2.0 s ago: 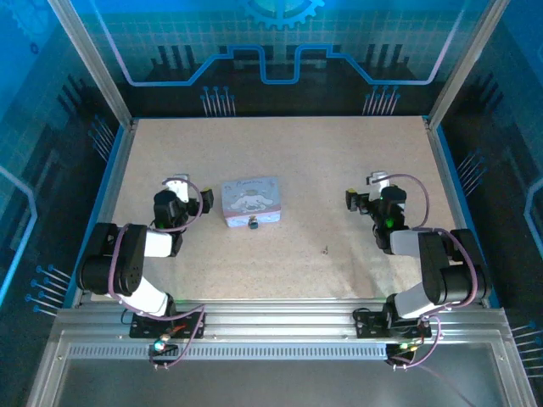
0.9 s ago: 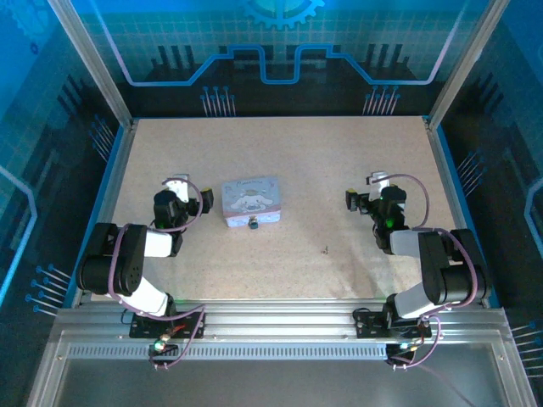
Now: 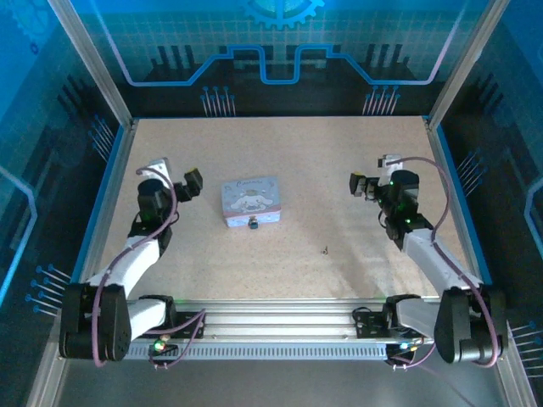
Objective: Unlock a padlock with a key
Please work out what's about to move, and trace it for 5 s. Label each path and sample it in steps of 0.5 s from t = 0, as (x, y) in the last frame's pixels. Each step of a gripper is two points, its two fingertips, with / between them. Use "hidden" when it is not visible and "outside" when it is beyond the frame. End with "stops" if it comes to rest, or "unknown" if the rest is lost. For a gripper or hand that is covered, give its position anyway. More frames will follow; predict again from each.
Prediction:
light blue cartoon tin box: (251, 201) (251, 201) (253, 200) (261, 195) (274, 190) (278, 190) stops
small blue padlock: (253, 223) (253, 223) (254, 222) (260, 216) (270, 211) stops
small metal key: (325, 250) (325, 250) hidden hidden hidden hidden hidden hidden hidden hidden (284, 209)
robot's left gripper: (161, 175)/(190, 168) (194, 208)/(215, 194) (222, 219)/(243, 206) (228, 199)/(250, 188) (247, 185)/(269, 177) (240, 179)/(264, 174) (229, 189)/(254, 184) (228, 189)/(253, 184) (225, 199)/(249, 191) (252, 211)/(265, 193) (282, 213)/(285, 196)
robot's right gripper: (360, 173)/(390, 176) (325, 216)/(351, 220) (315, 246)/(339, 247) (313, 245)/(337, 246) (316, 248)/(335, 249) (317, 248)/(330, 248) (319, 251)/(327, 251) (324, 252)/(326, 252) (327, 244)/(327, 244) (308, 217)/(308, 216) (291, 205)/(291, 205)

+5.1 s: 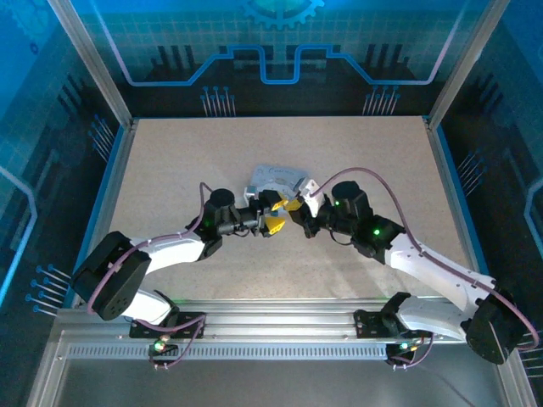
small metal key: (284, 209) (283, 210) (282, 209) hidden hidden hidden hidden hidden hidden (276, 198) (277, 198)
robot's left gripper: (285, 214)/(288, 197) (285, 208)/(286, 196) (285, 210)/(286, 195) (286, 212)/(286, 195) (285, 211)/(286, 196) (284, 210)/(284, 199) (283, 207)/(283, 201) (283, 204)/(283, 204) (275, 200)/(275, 200) (271, 184)/(271, 184) (276, 181)/(276, 181)
robot's right gripper: (289, 206)/(289, 206) (288, 210)/(288, 209) (284, 209)/(285, 209) (281, 209)/(281, 209) (280, 208)/(280, 208) (283, 209)/(283, 209) (283, 209)/(284, 209) (284, 210)/(284, 210) (290, 207)/(298, 201) (293, 205)/(298, 200) (285, 197)/(287, 194)

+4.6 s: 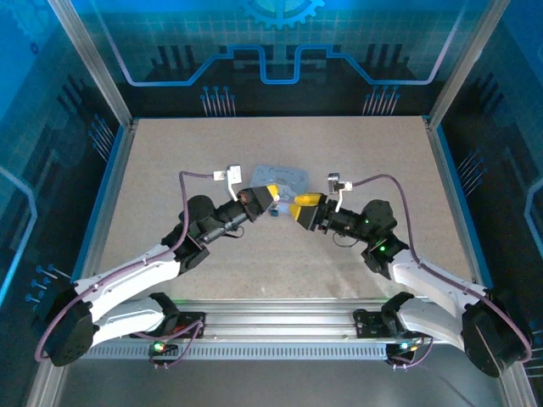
small metal key: (277, 198) (277, 198) (278, 198) (278, 198) (283, 200) (287, 195) (283, 186) stops
robot's left gripper: (273, 183)/(273, 183) (276, 181)/(276, 181) (274, 180)/(274, 180) (272, 180)/(273, 180) (254, 188)/(266, 188) (233, 209)/(256, 208) (244, 217)/(267, 219) (254, 215)/(275, 218) (261, 215)/(281, 218) (266, 210)/(282, 214) (269, 208)/(282, 211)
robot's right gripper: (292, 202)/(297, 198) (283, 195)/(285, 192) (278, 195)/(279, 194) (278, 194)/(279, 194) (289, 200)/(289, 200) (294, 193)/(294, 193) (285, 189)/(285, 190) stops

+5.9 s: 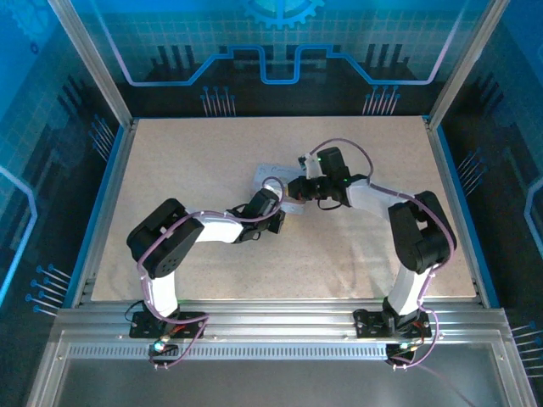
small blue padlock: hidden hidden hidden hidden (290, 209) (290, 210) (287, 210) (288, 210) (279, 214) (269, 217) (266, 217)
small metal key: (285, 187) (290, 205) (294, 222) (297, 234) (298, 224) (307, 201) (294, 180) (294, 183) (286, 193) (278, 203) (276, 202)
robot's left gripper: (275, 209)/(281, 211) (275, 212)/(279, 214) (281, 215)/(285, 216) (284, 216)/(287, 216) (282, 212)/(290, 212) (264, 201)/(280, 200) (245, 190)/(268, 186) (247, 196)/(267, 193) (237, 197)/(257, 192) (225, 197)/(247, 192) (231, 204)/(254, 205)
robot's right gripper: (288, 190)/(288, 190) (301, 195)/(302, 195) (309, 229)/(309, 229) (301, 236)/(302, 236) (304, 230)/(305, 230) (309, 196)/(309, 196) (298, 181)/(298, 181) (299, 186)/(299, 186) (287, 200)/(287, 200) (279, 207)/(280, 207) (278, 196)/(279, 196)

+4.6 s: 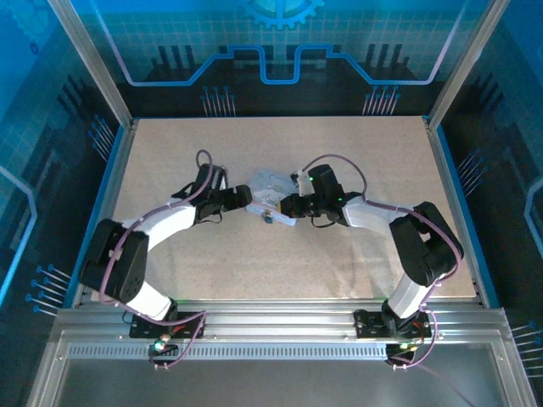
small metal key: (277, 205) (276, 201) (275, 196) (275, 196) (275, 196) (275, 196) (282, 199) (295, 213) (293, 231) (288, 237) (288, 235)
robot's left gripper: (223, 198)/(246, 193) (237, 208)/(259, 212) (255, 221)/(274, 229) (260, 216)/(276, 223) (262, 214)/(274, 220) (262, 214)/(272, 218) (266, 217)/(271, 219) (266, 220)/(271, 221) (270, 222)/(275, 222) (275, 222)/(280, 222) (279, 220)/(283, 219)
robot's right gripper: (280, 207)/(280, 207) (278, 196)/(278, 196) (280, 199)/(280, 199) (280, 199)/(280, 199) (280, 199)/(280, 199) (280, 199)/(280, 199) (285, 197)/(285, 197) (303, 217)/(304, 217) (299, 235)/(300, 235) (292, 234)/(292, 234) (292, 239)/(292, 239)

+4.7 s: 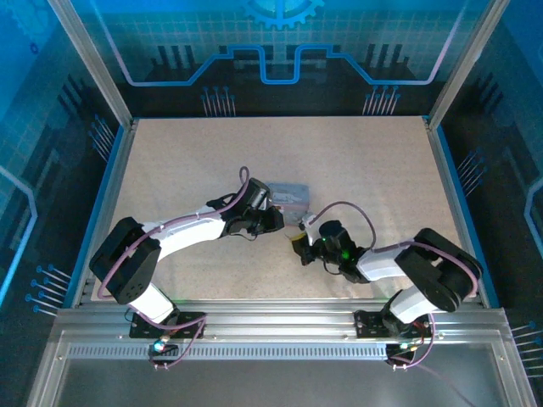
small metal key: (288, 237) (288, 233) (287, 230) (286, 228) (286, 227) (286, 226) (285, 226) (283, 224) (283, 221) stops
robot's right gripper: (293, 239)/(294, 239) (293, 236)/(293, 236) (292, 233)/(292, 233) (291, 230)/(291, 230) (290, 230)/(290, 229) (290, 229)/(290, 229) (289, 227)/(289, 227) (287, 227)/(287, 227) (287, 224)/(287, 223) stops

